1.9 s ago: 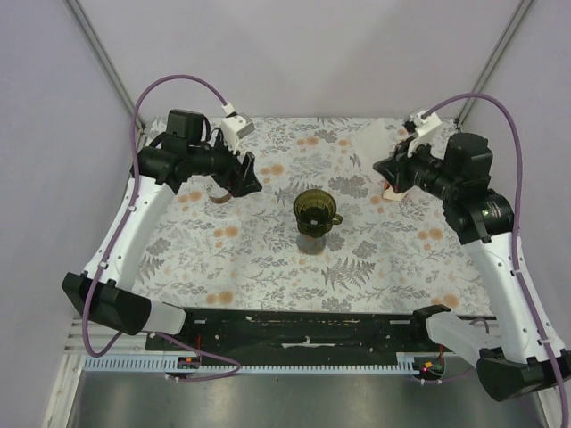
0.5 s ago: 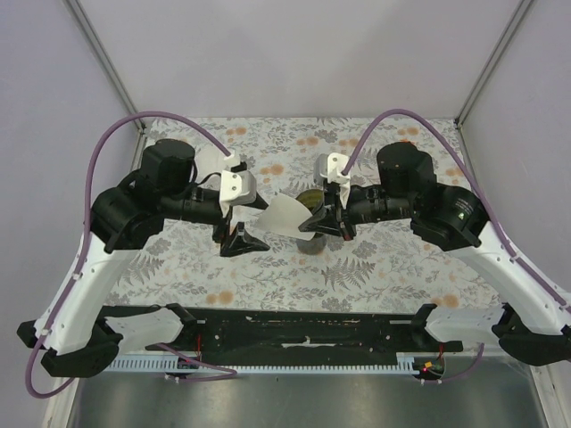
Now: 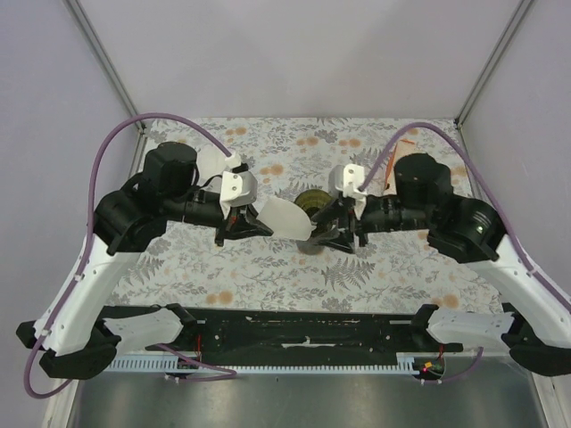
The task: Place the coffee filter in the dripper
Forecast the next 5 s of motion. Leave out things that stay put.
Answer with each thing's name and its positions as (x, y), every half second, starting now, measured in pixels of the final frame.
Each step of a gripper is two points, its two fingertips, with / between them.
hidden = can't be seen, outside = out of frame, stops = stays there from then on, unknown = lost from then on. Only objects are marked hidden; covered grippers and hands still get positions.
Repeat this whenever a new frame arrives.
white paper coffee filter: (285, 219) (282, 222) (281, 223) (280, 223) (276, 219) (266, 205) (256, 199) (262, 197) (270, 199) (287, 219) (285, 233)
robot's left gripper: (273, 232)/(273, 232) (270, 235)/(270, 235) (270, 236)/(270, 236) (270, 234)/(270, 234) (269, 232)/(269, 232) (238, 184)/(238, 184) (245, 185)/(245, 185) (243, 188)/(243, 188) (243, 192)/(243, 200) (253, 189)/(253, 229) (271, 221)/(270, 248)
robot's right gripper: (310, 240)/(311, 219) (315, 237)/(316, 221) (310, 230)/(310, 229) (308, 236)/(308, 236) (302, 241)/(302, 239) (311, 222)/(321, 192) (288, 209)/(295, 183) (266, 210)/(267, 204) (283, 201)/(283, 201) (301, 224)/(301, 224) (296, 237)/(296, 237)

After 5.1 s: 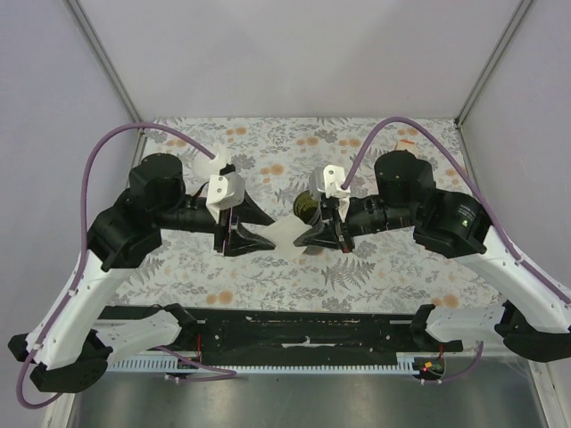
white paper coffee filter: (285, 236) (283, 232) (281, 227) stops
robot's left gripper: (276, 225)/(275, 245) (277, 235)/(277, 235) (275, 235)/(275, 235) (275, 234)/(275, 234) stops
robot's right gripper: (294, 241)/(294, 241) (323, 250)/(325, 228) (304, 223)/(307, 210) (301, 228)/(301, 226) (298, 230)/(299, 222) (299, 228)/(301, 215) (305, 229)/(307, 215) (300, 222)/(301, 215) (297, 222)/(297, 222) (300, 223)/(301, 219) (300, 226)/(301, 218)

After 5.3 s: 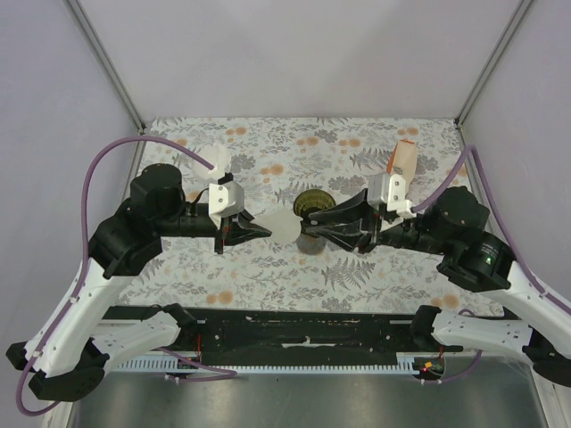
robot's right gripper: (306, 225)/(308, 214) (300, 220)/(300, 220) (296, 220)/(296, 220) (296, 218)/(297, 215) (296, 218)/(297, 211) (293, 213)/(295, 205) (291, 207)/(293, 200) (289, 206)/(292, 197) (287, 208)/(289, 203) (292, 209)/(296, 195) (296, 213)/(298, 203)

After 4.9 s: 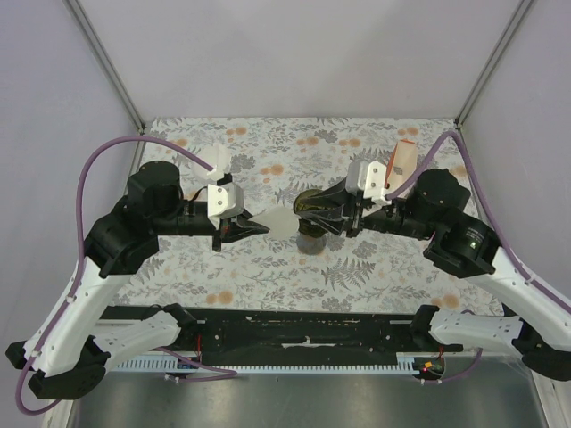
robot's right gripper: (297, 211)/(299, 200) (298, 227)/(300, 211) (298, 229)/(299, 216) (298, 226)/(299, 215) (298, 224)/(298, 220) (296, 224)/(297, 220) (293, 220)/(294, 215) (291, 219)/(292, 212) (290, 212)/(292, 206) (289, 218)/(290, 210) (285, 220)/(286, 210)

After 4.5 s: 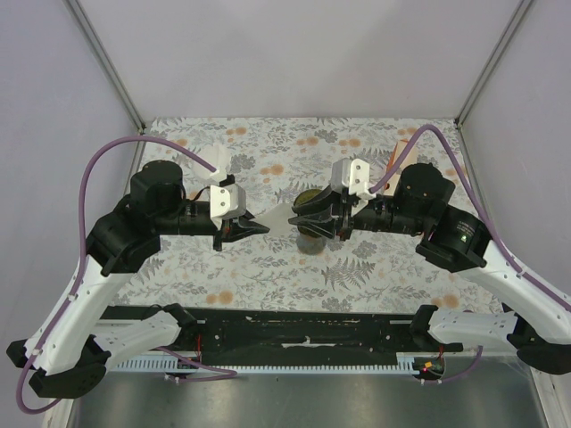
white paper coffee filter: (275, 220) (274, 218) (274, 216) (273, 215) (316, 248) (305, 332) (300, 349) (299, 348) (297, 342) (298, 313) (287, 224)
robot's left gripper: (270, 229)/(270, 229) (270, 227)/(270, 227) (268, 229)/(268, 229) (267, 228)/(267, 228) (266, 215)/(268, 231) (265, 208)/(271, 223) (240, 196)/(251, 207) (225, 205)/(236, 215) (232, 206)/(241, 215) (233, 207)/(242, 216) (251, 208)/(259, 234)
robot's right gripper: (289, 218)/(290, 210) (284, 221)/(285, 211) (284, 219)/(285, 208) (284, 209)/(284, 209) (294, 212)/(294, 212) (297, 229)/(297, 228) (289, 330)/(288, 304) (289, 349)/(286, 323) (277, 333)/(277, 333) (277, 306)/(277, 306) (280, 202)/(280, 202)

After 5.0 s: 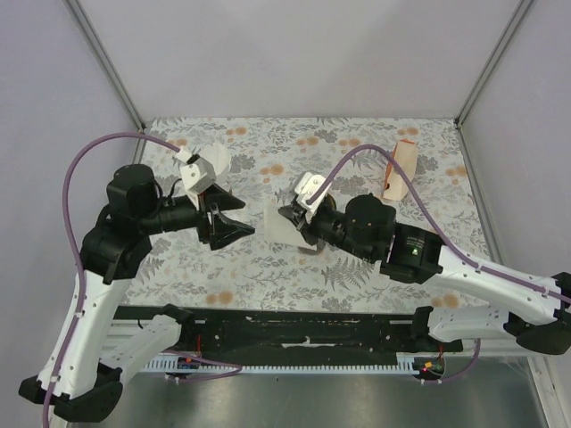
white paper coffee filter: (287, 226) (282, 211) (291, 210) (291, 212) (293, 220) (297, 220) (297, 219) (297, 218) (296, 218) (293, 214) (292, 210)
robot's left gripper: (247, 205)/(255, 228) (263, 210)/(270, 237) (262, 200)/(270, 228) (287, 214)/(288, 219) (286, 224)/(286, 224) (288, 221)/(288, 221) stops
robot's right gripper: (280, 209)/(280, 209) (275, 199)/(275, 199) (286, 194)/(286, 194) (287, 200)/(287, 200) (305, 239)/(308, 215) (306, 247)/(306, 228) (305, 240)/(306, 218) (299, 236)/(299, 221) (296, 233)/(297, 222) (294, 228)/(295, 215) (293, 224)/(294, 207)

